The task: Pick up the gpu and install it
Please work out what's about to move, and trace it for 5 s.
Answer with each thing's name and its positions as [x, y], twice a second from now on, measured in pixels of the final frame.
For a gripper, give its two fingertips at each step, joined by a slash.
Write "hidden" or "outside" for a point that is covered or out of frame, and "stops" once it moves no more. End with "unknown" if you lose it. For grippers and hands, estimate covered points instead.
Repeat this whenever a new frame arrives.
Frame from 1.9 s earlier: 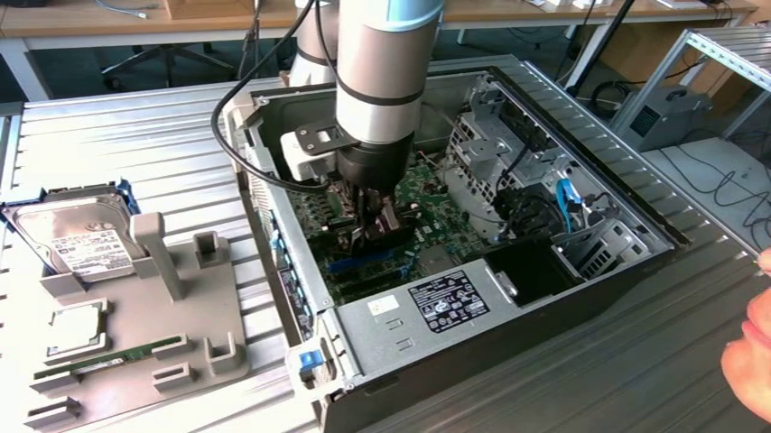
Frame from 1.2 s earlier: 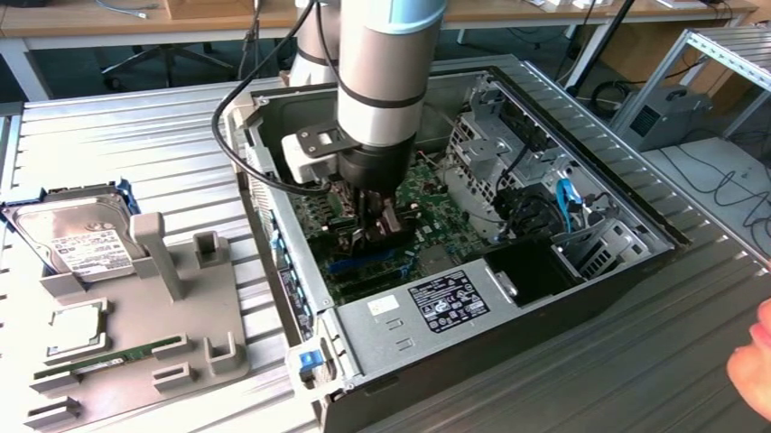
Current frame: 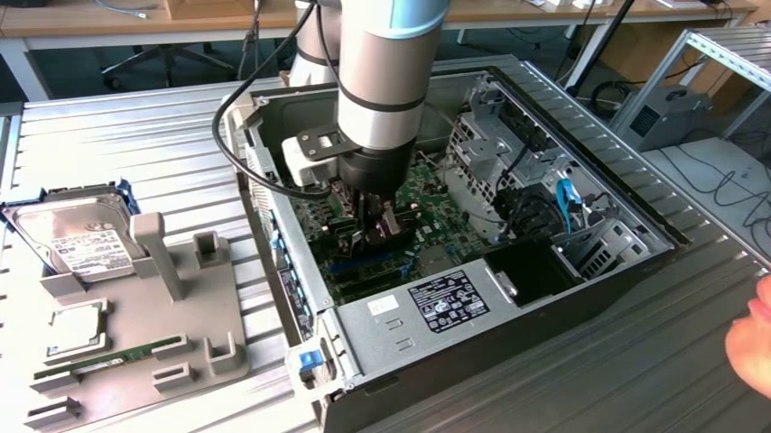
gripper: [362, 237]/[367, 246] [362, 237]/[367, 246] [362, 237]/[367, 247] [361, 239]/[366, 249] [361, 240]/[366, 249] [360, 237]/[367, 251] [358, 233]/[370, 255] [359, 225]/[370, 246] [359, 213]/[371, 235] [366, 215]/[375, 230] [382, 219]/[383, 220]

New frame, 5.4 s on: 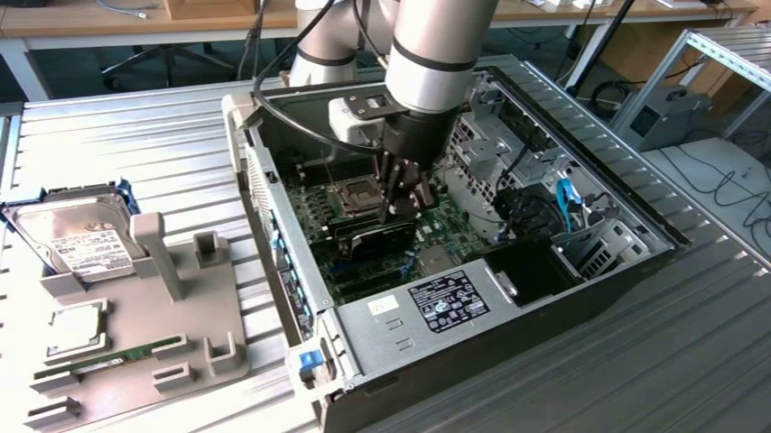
gripper: [389, 217]/[390, 218] [389, 217]/[390, 218] [388, 218]/[389, 218] [380, 222]/[380, 222] [370, 226]/[371, 227] [362, 229]/[362, 230] [356, 232]/[356, 233] [353, 235]/[353, 235] [353, 236]/[353, 236] [353, 234]/[354, 234] [360, 229]/[360, 229]

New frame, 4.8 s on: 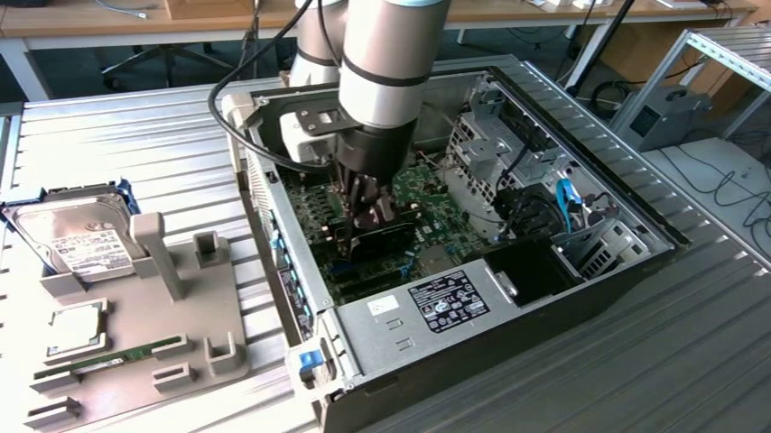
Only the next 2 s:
gripper: [356, 231]/[356, 231] [366, 227]/[366, 227] [375, 223]/[375, 223] [380, 219]/[381, 219] [382, 214]/[382, 215]

